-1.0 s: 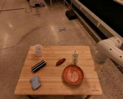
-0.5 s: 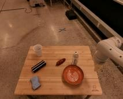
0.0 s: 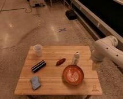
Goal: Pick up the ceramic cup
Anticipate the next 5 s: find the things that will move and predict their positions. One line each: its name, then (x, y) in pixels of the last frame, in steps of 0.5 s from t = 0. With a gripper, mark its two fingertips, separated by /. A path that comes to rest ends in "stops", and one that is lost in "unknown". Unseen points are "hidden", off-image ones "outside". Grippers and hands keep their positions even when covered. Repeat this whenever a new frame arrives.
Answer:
robot's right gripper: (92, 69)/(89, 58) (86, 67)/(83, 56) (77, 64)/(72, 54) (68, 62)/(63, 52) (58, 59)/(53, 50) (52, 57)/(47, 49) (47, 57)/(42, 49) (44, 56)/(39, 49) (41, 56)/(37, 50) (41, 53)/(40, 51) (40, 52)/(39, 51)

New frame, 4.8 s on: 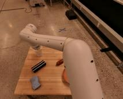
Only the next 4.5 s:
robot's right gripper: (40, 52)/(39, 51) (40, 52)/(39, 51) (39, 52)/(38, 51) (40, 53)/(37, 50) (42, 53)/(35, 45) (43, 54)/(35, 47) (43, 55)/(35, 49) (42, 55)/(38, 52) (41, 54)/(41, 54) (43, 51)/(42, 50)

